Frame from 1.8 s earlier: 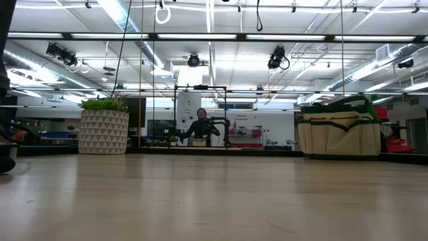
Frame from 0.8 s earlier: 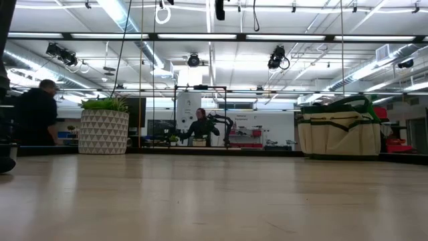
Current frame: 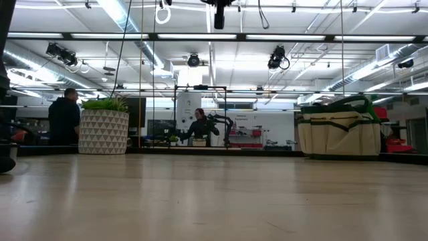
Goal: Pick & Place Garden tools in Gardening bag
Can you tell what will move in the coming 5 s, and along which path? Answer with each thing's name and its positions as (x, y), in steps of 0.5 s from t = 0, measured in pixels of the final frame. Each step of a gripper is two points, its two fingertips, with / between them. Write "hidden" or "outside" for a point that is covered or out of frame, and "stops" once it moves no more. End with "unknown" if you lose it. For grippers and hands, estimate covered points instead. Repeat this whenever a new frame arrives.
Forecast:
robot's left gripper: outside (259, 1)/outside outside outside outside outside outside outside outside outside outside

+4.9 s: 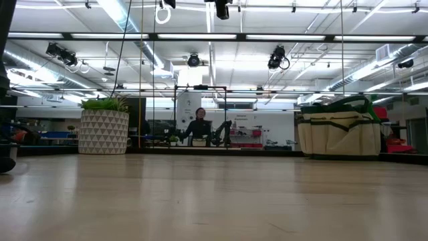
pruning shears: hidden hidden (278, 4) (279, 9) (280, 13) (277, 11) (272, 7) (272, 7) (274, 8) (278, 9) (288, 21)
robot's right gripper: outside outside outside outside (275, 9)/(276, 10) (274, 8)/(275, 8) outside outside (270, 2)/(272, 3) (274, 9)/(275, 10) (283, 9)/(284, 10)

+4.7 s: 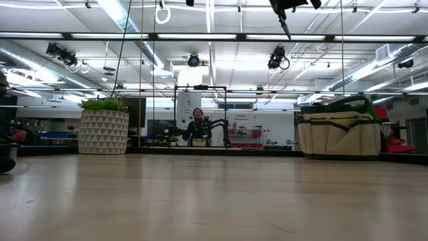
pruning shears: (280, 9) (293, 29) (306, 49) (317, 67) (318, 77) (319, 89) (319, 97) (319, 103) (320, 108) hidden hidden
robot's right gripper: (277, 7)/(278, 8) (288, 15)/(289, 16) (306, 38)/(307, 39) (316, 59)/(318, 59) (319, 62)/(320, 62) (319, 81)/(321, 81) (320, 88)/(322, 88) (321, 92)/(324, 92) (319, 97)/(326, 98) (309, 84)/(320, 87) (299, 56)/(306, 61)

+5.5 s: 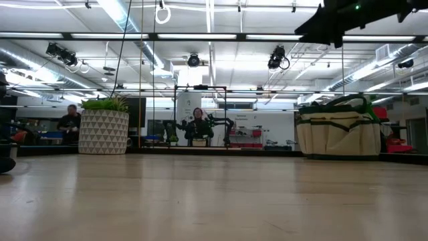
robot's right gripper: (295, 33)/(299, 40) (294, 7)/(294, 19) outside/(293, 12) (290, 3)/(288, 16) (289, 4)/(287, 16) (290, 4)/(287, 16) (290, 4)/(287, 17) (290, 9)/(288, 21) (290, 13)/(289, 24) stops

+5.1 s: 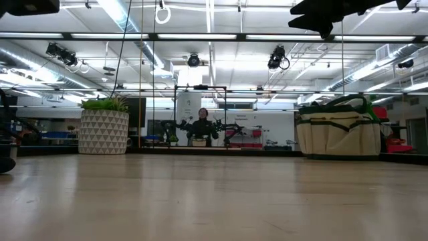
robot's left gripper: outside outside outside outside (1, 68)/outside (9, 66)/outside outside outside outside outside outside

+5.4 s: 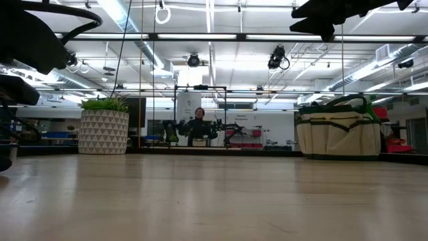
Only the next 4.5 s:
red and black gardening glove: (3, 163) (9, 156) (50, 57) (125, 36) (200, 15) (226, 4) hidden hidden hidden hidden
robot's left gripper: outside outside (33, 2)/outside outside outside outside outside outside stops
robot's right gripper: (292, 16)/(290, 28) (292, 16)/(290, 28) (291, 14)/(289, 26) (292, 9)/(289, 23) outside/(287, 1) outside outside outside outside outside

